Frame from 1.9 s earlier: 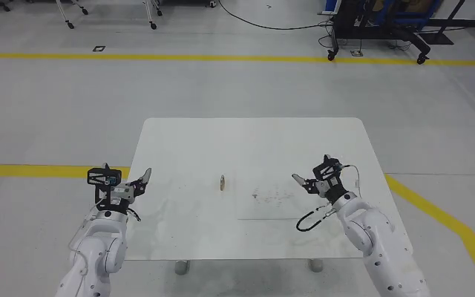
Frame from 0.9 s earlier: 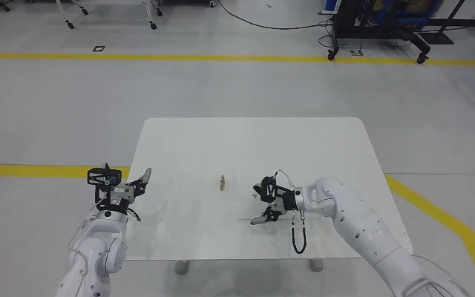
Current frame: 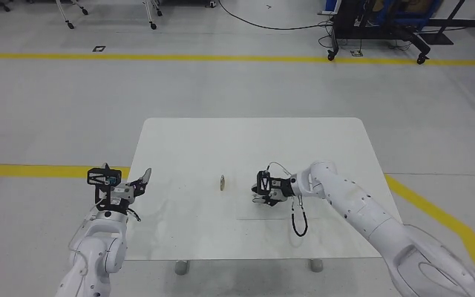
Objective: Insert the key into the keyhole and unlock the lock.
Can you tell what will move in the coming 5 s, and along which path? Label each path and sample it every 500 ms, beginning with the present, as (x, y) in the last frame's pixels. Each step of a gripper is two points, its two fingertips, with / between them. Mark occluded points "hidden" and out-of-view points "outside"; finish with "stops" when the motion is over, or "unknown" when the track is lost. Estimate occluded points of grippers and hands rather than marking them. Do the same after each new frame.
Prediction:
small silver key: (255, 196) (256, 195) (256, 185) (261, 173) (261, 174) (249, 172) (242, 172) (236, 174) (231, 175) (230, 172) (228, 170)
robot's left gripper: (107, 165)/(155, 171) (107, 165)/(155, 171) (107, 165)/(155, 171) (107, 165)/(155, 171) (119, 162)/(163, 167) (209, 160)/(207, 159) (214, 164)/(214, 170) (225, 173)/(227, 180) (230, 176)/(231, 178) (231, 177)/(231, 177) (226, 168)/(226, 168)
robot's right gripper: (253, 203)/(253, 191) (252, 192)/(252, 192) (255, 192)/(255, 192) (267, 170)/(267, 170) (264, 173)/(264, 173) (250, 167)/(250, 167) (246, 167)/(246, 167) (236, 169)/(236, 169) (233, 172)/(233, 172) (233, 174)/(233, 174) (241, 182)/(233, 175)

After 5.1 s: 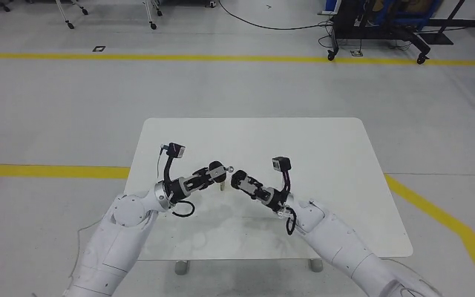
small silver key: (228, 169) (235, 193) (236, 195) (241, 189) (267, 174) (282, 167) (282, 167) (282, 167) (282, 167) (278, 166) (268, 163)
robot's left gripper: (226, 168)/(226, 168) (234, 193)/(235, 193) (236, 195)/(236, 195) (235, 194)/(236, 194) (211, 175)/(234, 189) (210, 174)/(238, 193) (218, 174)/(230, 181) (223, 178)/(224, 178) (217, 184)/(217, 184) (223, 175)/(223, 175) (231, 165)/(231, 166)
robot's right gripper: (241, 184)/(233, 176) (242, 198)/(241, 190) (238, 197)/(238, 195) (238, 195)/(238, 195) (279, 171)/(279, 171) (285, 170)/(284, 170) stops

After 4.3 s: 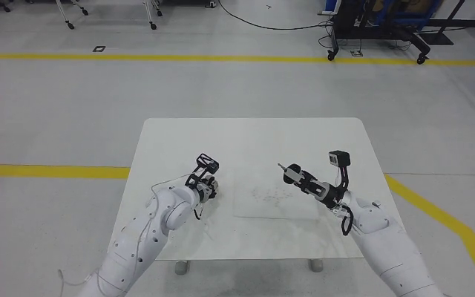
small silver key: (282, 167) (272, 164) (262, 161) (256, 161) (258, 160) (253, 173) (243, 190) (241, 191) (237, 186) stops
brass padlock: hidden hidden (235, 178) (232, 179) (230, 183) (230, 187) (229, 187) (226, 179) (226, 178) (228, 180) (229, 181)
robot's left gripper: (215, 184)/(216, 184) (231, 166)/(231, 166) (235, 172)/(235, 172) (237, 171)/(237, 171) (232, 180)/(232, 180) (233, 185)/(233, 185) (233, 183)/(233, 183) (228, 175)/(228, 174) (228, 174)/(228, 174) (230, 176)/(230, 176) (231, 177)/(232, 177)
robot's right gripper: (285, 170)/(284, 170) (285, 170)/(284, 170) (271, 163)/(271, 163) (261, 162)/(261, 162) (262, 164)/(262, 164) (249, 168)/(249, 168) (243, 193)/(243, 193) (244, 194)/(244, 193) (241, 188)/(241, 187) stops

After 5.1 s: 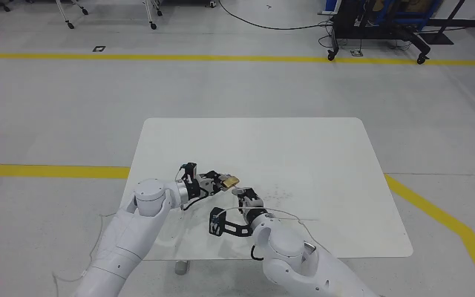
small silver key: (235, 188) (236, 187) (237, 186) (240, 194) (243, 208) (240, 209) (239, 210) (238, 210) (236, 205) (232, 188) (225, 177)
brass padlock: (229, 181) (232, 180) (232, 179) (231, 186) (234, 198) (234, 201) (233, 202) (234, 203) (232, 199) (226, 181) (220, 169)
robot's left gripper: (232, 178)/(232, 177) (233, 179)/(233, 178) (232, 177)/(232, 176) (231, 182)/(231, 182) (236, 196)/(236, 195) (237, 200)/(238, 199) (237, 199)/(237, 199) (239, 202)/(239, 201) (238, 199)/(238, 198) (228, 174)/(228, 174) (223, 163)/(223, 163)
robot's right gripper: (238, 188)/(238, 188) (237, 189)/(237, 189) (235, 186)/(235, 186) (246, 194)/(246, 193) (243, 210)/(243, 210) (240, 211)/(240, 210) (239, 211)/(239, 211) (239, 209)/(239, 209) (236, 209)/(235, 205) (244, 226)/(240, 180) (235, 210)/(249, 168)

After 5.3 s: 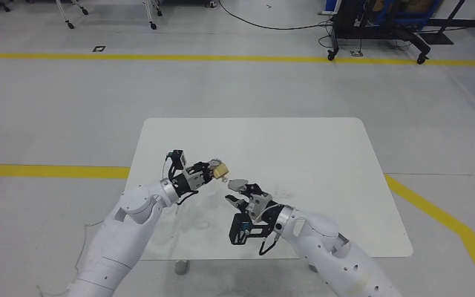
small silver key: (223, 177) (224, 178) (225, 179) (230, 173) (221, 173) (209, 177) (227, 183) (274, 200) (270, 202) stops
brass padlock: (219, 169) (220, 169) (221, 171) (223, 168) (216, 165) (209, 166) (225, 173) (266, 194) (264, 195) stops
robot's left gripper: (222, 162)/(222, 162) (223, 163)/(223, 163) (224, 164)/(224, 164) (224, 162)/(224, 162) (217, 157)/(217, 157) (215, 155)/(215, 154) (223, 159)/(223, 158) (266, 190)/(266, 190) (255, 189)/(266, 191) (242, 164)/(270, 160) (192, 130)/(225, 128)
robot's right gripper: (226, 198)/(231, 179) (224, 186)/(225, 181) (225, 180)/(225, 180) (229, 174)/(229, 174) (230, 175)/(232, 173) (246, 199)/(265, 152) (253, 190)/(276, 145) (300, 159)/(336, 124) stops

